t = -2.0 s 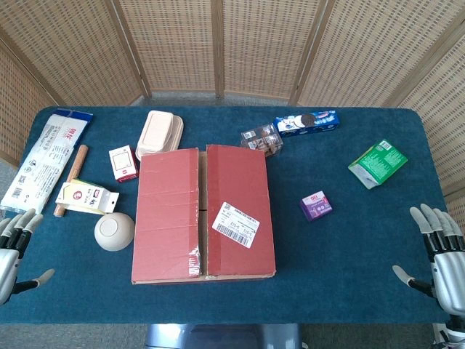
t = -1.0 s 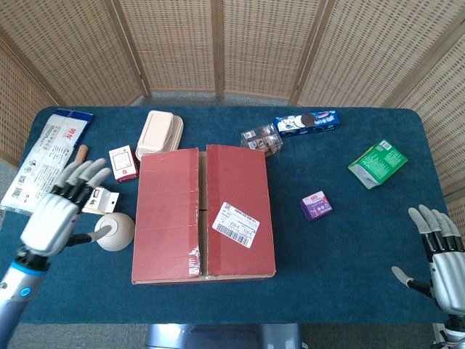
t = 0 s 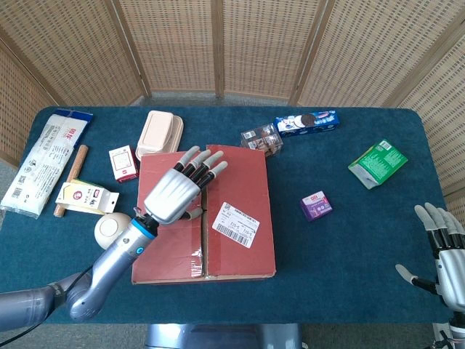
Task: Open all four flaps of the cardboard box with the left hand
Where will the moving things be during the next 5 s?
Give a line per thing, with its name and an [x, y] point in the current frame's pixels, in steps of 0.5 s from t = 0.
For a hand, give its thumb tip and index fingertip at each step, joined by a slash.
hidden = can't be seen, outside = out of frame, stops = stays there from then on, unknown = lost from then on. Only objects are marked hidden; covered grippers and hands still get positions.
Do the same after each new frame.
red and brown cardboard box: [203, 216] [205, 215] [205, 216] [219, 216] [219, 217] [220, 217] [220, 217] [218, 217] [212, 219] [189, 218] [189, 220]
left robot hand: [203, 210]/[226, 163] [217, 207]/[250, 159] [247, 200]/[283, 145] [294, 191]/[332, 139] [279, 205]/[318, 155] [228, 210]/[267, 164] [194, 212]/[234, 169] [172, 204]/[210, 155] [137, 195]/[169, 135] [93, 193]/[112, 130] [81, 206]/[101, 149]
right robot hand: [397, 265]/[416, 206] [397, 265]/[416, 206] [398, 265]/[418, 206] [398, 265]/[418, 206] [396, 266]/[415, 206] [394, 267]/[412, 207] [394, 267]/[411, 207] [393, 267]/[411, 207] [391, 269]/[407, 209] [387, 271]/[401, 211] [386, 272]/[400, 211]

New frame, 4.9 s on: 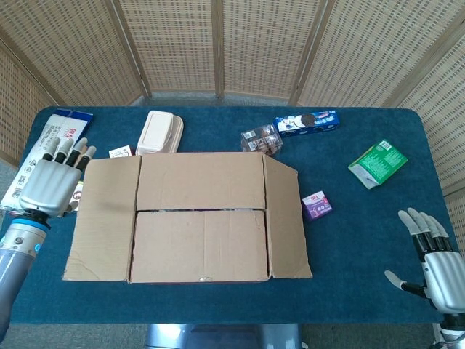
red and brown cardboard box: [189, 220] [189, 220] [189, 220] [189, 220] [189, 220] [189, 220] [190, 213] [190, 203] [190, 210] stops
left robot hand: [74, 206]/[94, 148] [122, 211]/[141, 158] [160, 221]/[182, 171] [172, 215]/[192, 166] [171, 209]/[194, 156] [163, 192]/[188, 132] [170, 149]/[192, 85] [173, 134]/[194, 75] [172, 136]/[186, 79] [161, 168]/[168, 124] [166, 198]/[171, 161]

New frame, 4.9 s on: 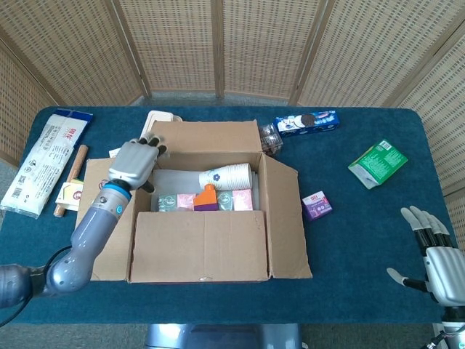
red and brown cardboard box: [190, 209] [190, 209] [190, 209] [190, 209] [190, 210] [190, 210] [190, 210] [190, 210] [190, 214] [191, 227] [192, 233]
left robot hand: [158, 195]/[169, 153] [189, 206]/[179, 182] [203, 211]/[193, 193] [214, 220]/[204, 206] [219, 228]/[210, 213] [218, 228]/[214, 214] [217, 234]/[217, 222] [214, 249]/[220, 237] [212, 278]/[222, 266] [209, 301]/[220, 290] [204, 286]/[217, 255]

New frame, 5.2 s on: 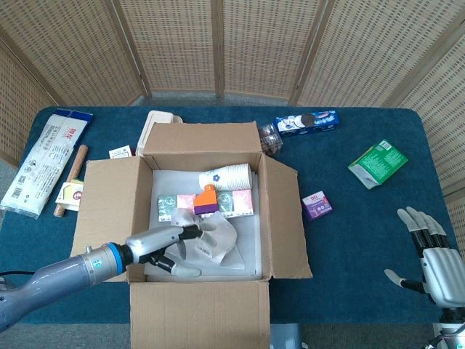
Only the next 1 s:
left robot hand: [201, 273]/[217, 228] [142, 220]/[145, 156] [65, 209]/[53, 148]

